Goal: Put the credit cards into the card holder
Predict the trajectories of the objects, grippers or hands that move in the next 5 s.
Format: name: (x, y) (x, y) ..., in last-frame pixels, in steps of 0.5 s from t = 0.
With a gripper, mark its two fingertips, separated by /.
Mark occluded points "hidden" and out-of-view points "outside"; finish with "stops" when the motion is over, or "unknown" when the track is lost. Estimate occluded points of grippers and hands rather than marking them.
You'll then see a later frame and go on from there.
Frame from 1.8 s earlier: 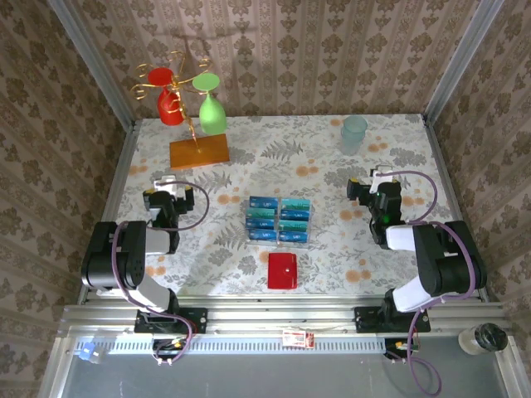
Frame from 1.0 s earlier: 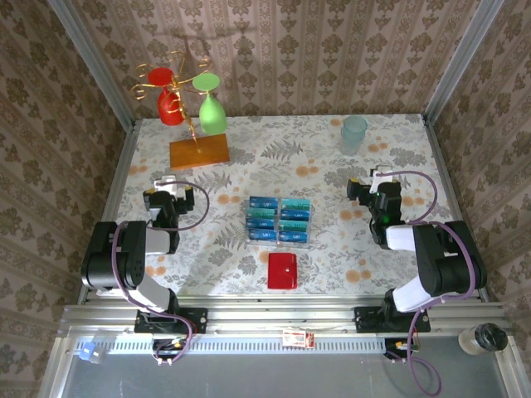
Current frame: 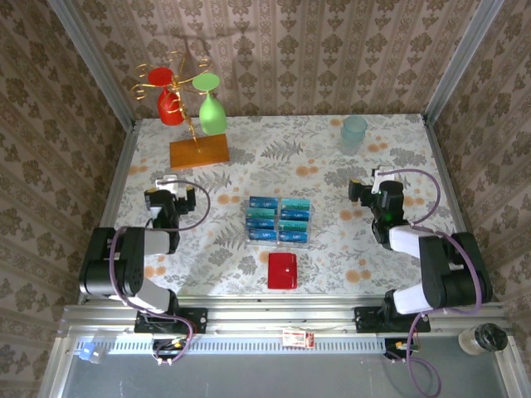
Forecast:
clear rack of blue and green cards: (279, 221) (279, 221) (279, 221) (279, 221) (279, 221) (280, 215) (281, 210) (283, 207) (284, 203) (284, 202) (286, 197)
robot's left gripper: (157, 189)/(186, 188) (158, 169)/(189, 163) (196, 234)/(226, 230) (206, 243)/(236, 244) (210, 240)/(239, 240) (211, 239)/(240, 240) (215, 223)/(243, 224) (215, 218)/(243, 219) (225, 230)/(254, 233) (227, 232)/(255, 236) (226, 222)/(254, 223)
robot's right gripper: (357, 180)/(386, 181) (352, 166)/(377, 175) (309, 232)/(333, 230) (303, 249)/(329, 242) (305, 249)/(331, 241) (308, 242)/(334, 236) (315, 226)/(341, 224) (312, 226)/(339, 224) stops

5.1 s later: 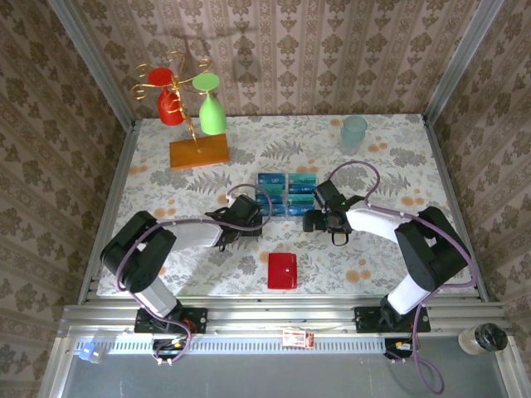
red card holder wallet: (282, 270) (282, 270) (282, 270) (282, 270) (278, 269) (272, 266) stops
robot's left gripper: (226, 220)/(254, 221) (219, 217)/(248, 214) (214, 221)/(240, 200) (216, 229)/(241, 202) (221, 228)/(244, 199) (230, 222)/(254, 195) (232, 213)/(254, 185) (218, 226)/(239, 205) (212, 245)/(239, 235) (216, 257)/(245, 254) (223, 265)/(252, 266)
robot's right gripper: (310, 224)/(336, 224) (307, 224)/(332, 227) (302, 263)/(313, 267) (293, 284)/(303, 287) (282, 281)/(291, 284) (284, 278)/(284, 278) (281, 274)/(288, 277) (278, 275)/(284, 278) (281, 278)/(288, 282) (277, 277)/(283, 280) (273, 274)/(280, 277)

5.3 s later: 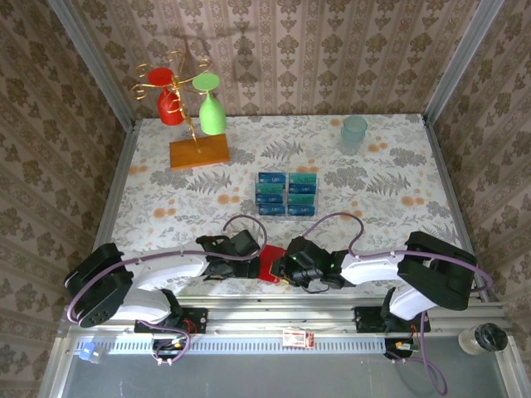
red card holder wallet: (270, 264) (273, 257) (268, 228) (263, 198) (258, 186) (255, 187) (252, 190) (247, 196) (249, 199) (251, 202) (253, 203)
robot's left gripper: (223, 266)/(253, 268) (224, 262)/(254, 263) (222, 205)/(248, 199) (233, 177)/(253, 169) (242, 178)/(255, 169) (246, 175)/(254, 169) (251, 172)/(253, 171) (242, 180)/(244, 179) (244, 185)/(245, 184) (245, 187)/(247, 186) (247, 189)/(249, 188)
robot's right gripper: (272, 271)/(278, 274) (276, 266)/(276, 266) (277, 213)/(277, 213) (271, 199)/(271, 199) (265, 194)/(265, 194) (262, 197)/(262, 197) (262, 197)/(262, 197) (273, 201)/(283, 206) (255, 201)/(271, 200) (254, 203)/(269, 202) (276, 212)/(276, 212)

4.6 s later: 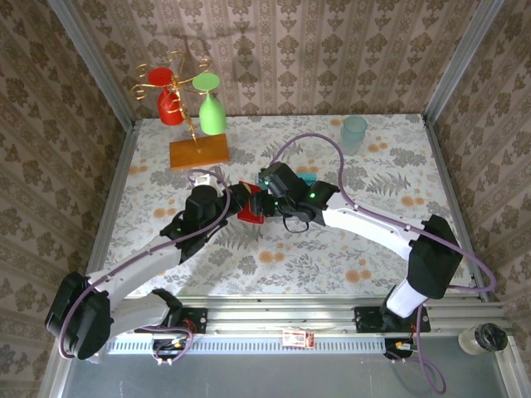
red card holder wallet: (251, 202) (254, 203) (256, 202) (257, 197) (257, 193) (258, 190) (261, 187) (265, 198) (275, 215) (281, 226) (282, 228)
robot's left gripper: (246, 188)/(247, 187) (247, 188)/(248, 187) (250, 188)/(251, 187) (251, 180)/(251, 179) (251, 178)/(252, 177) (252, 175)/(252, 174) (254, 173)/(254, 172) (253, 178)/(257, 172) (236, 192)/(255, 183) (254, 205)/(283, 207) (258, 210)/(287, 217)
robot's right gripper: (256, 203)/(267, 202) (285, 218)/(285, 218) (276, 208)/(293, 212) (270, 193)/(279, 197) (271, 192)/(276, 195) (269, 190)/(272, 193) (270, 184)/(271, 185) (273, 192)/(273, 192) (284, 212)/(284, 212) (290, 224)/(290, 224) (290, 225)/(290, 225)

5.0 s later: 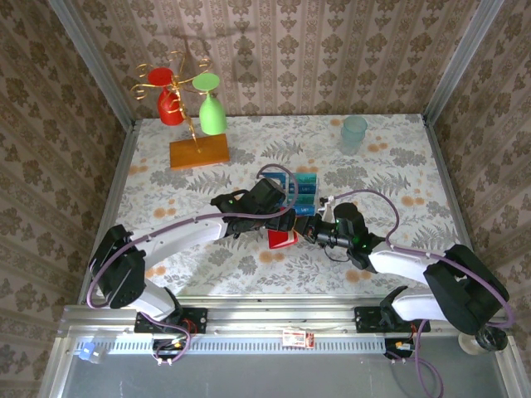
red card holder wallet: (282, 228) (284, 231) (278, 238) (272, 244) (270, 247) (270, 247) (270, 247) (270, 247) (270, 247) (273, 247) (276, 247)
robot's left gripper: (258, 210)/(287, 217) (251, 211)/(280, 218) (232, 230)/(260, 236) (230, 234)/(258, 240) (226, 234)/(254, 241) (225, 235)/(253, 242) (226, 233)/(253, 240) (221, 232)/(250, 239) (219, 236)/(247, 243) (228, 221)/(258, 226) (264, 221)/(292, 222)
robot's right gripper: (290, 225)/(290, 225) (292, 227)/(292, 228) (294, 232)/(294, 232) (289, 240)/(290, 240) (290, 240)/(294, 244) (301, 230)/(304, 231) (289, 234)/(290, 235) (301, 241)/(301, 241) stops

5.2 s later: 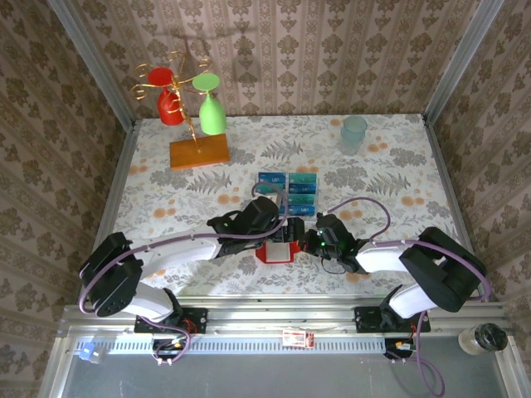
robot's left gripper: (274, 228)/(300, 227) (258, 243)/(284, 242) (250, 243)/(277, 245) (249, 243)/(276, 247) (247, 243)/(275, 248) (246, 243)/(274, 248) (247, 243)/(274, 248) (247, 244)/(268, 248) (247, 244)/(268, 248) (246, 245)/(267, 248) (242, 247)/(263, 250)
robot's right gripper: (300, 240)/(300, 240) (301, 240)/(301, 240) (302, 240)/(302, 240) (294, 232)/(294, 232) (285, 235)/(285, 235) (282, 235)/(282, 235) (278, 236)/(278, 236) (276, 236)/(279, 236) (273, 234)/(281, 235) (273, 227)/(282, 229) (267, 227)/(275, 231)

